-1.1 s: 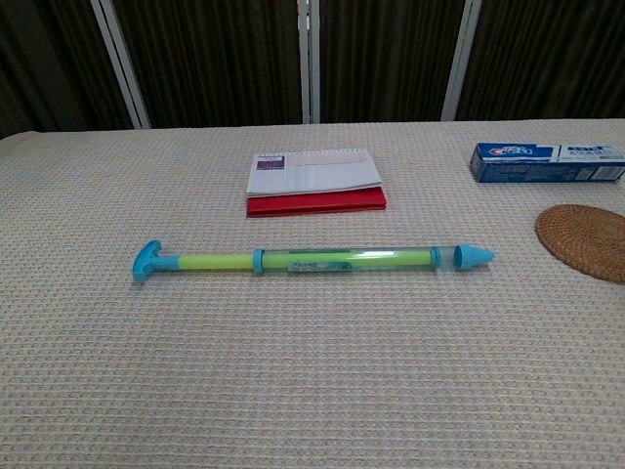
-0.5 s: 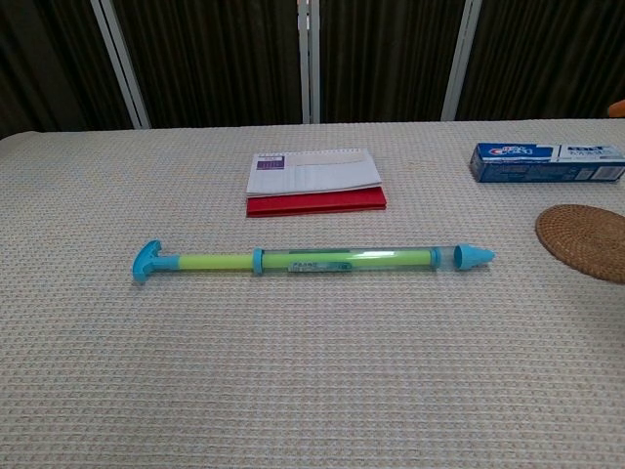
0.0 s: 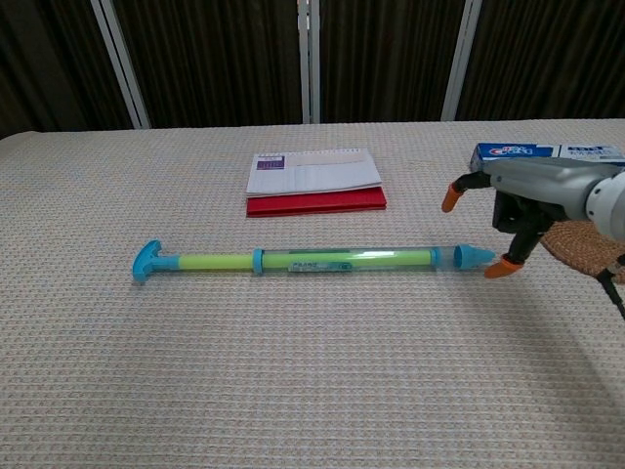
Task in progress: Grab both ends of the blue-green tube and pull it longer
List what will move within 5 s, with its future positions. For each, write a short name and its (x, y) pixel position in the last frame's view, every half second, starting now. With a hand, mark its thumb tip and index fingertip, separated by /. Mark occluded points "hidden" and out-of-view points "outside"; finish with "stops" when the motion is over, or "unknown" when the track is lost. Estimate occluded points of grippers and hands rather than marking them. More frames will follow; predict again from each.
blue-green tube water pump: (313, 260) (313, 260) (313, 260) (311, 259) (309, 259) (307, 261) (310, 259) (314, 256) (318, 237) (320, 228) (321, 224)
left robot hand: outside outside outside outside (136, 258)/(153, 231) (161, 267)/(176, 244) (163, 270)/(175, 252) (165, 268)/(173, 251) (135, 255)/(140, 240) (102, 249)/(106, 234) (80, 249)/(84, 234)
right robot hand: (486, 274)/(445, 210) (441, 274)/(424, 239) (433, 270)/(424, 246) (431, 270)/(424, 248) (427, 270)/(421, 249) (426, 273)/(420, 251) (430, 269)/(424, 247) (436, 263)/(431, 241) (472, 239)/(465, 221) (508, 225)/(500, 207) (529, 217)/(521, 200)

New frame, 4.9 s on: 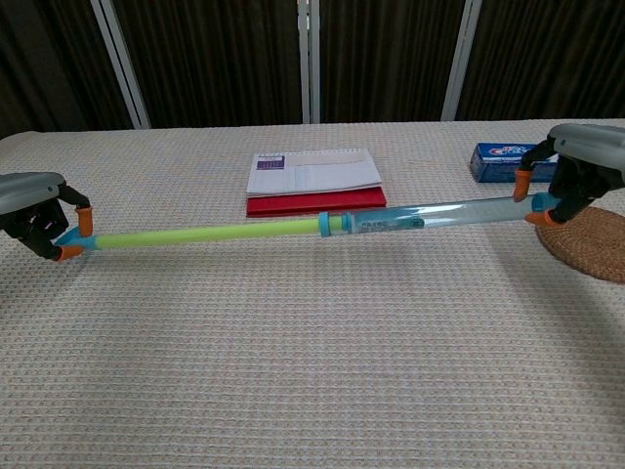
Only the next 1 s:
blue-green tube water pump: (320, 225) (321, 223) (299, 247)
left robot hand: (82, 249)/(86, 234) (73, 247)/(77, 234) (43, 239)/(69, 144)
right robot hand: (526, 217)/(519, 200) (539, 217)/(531, 199) (568, 219)/(538, 120)

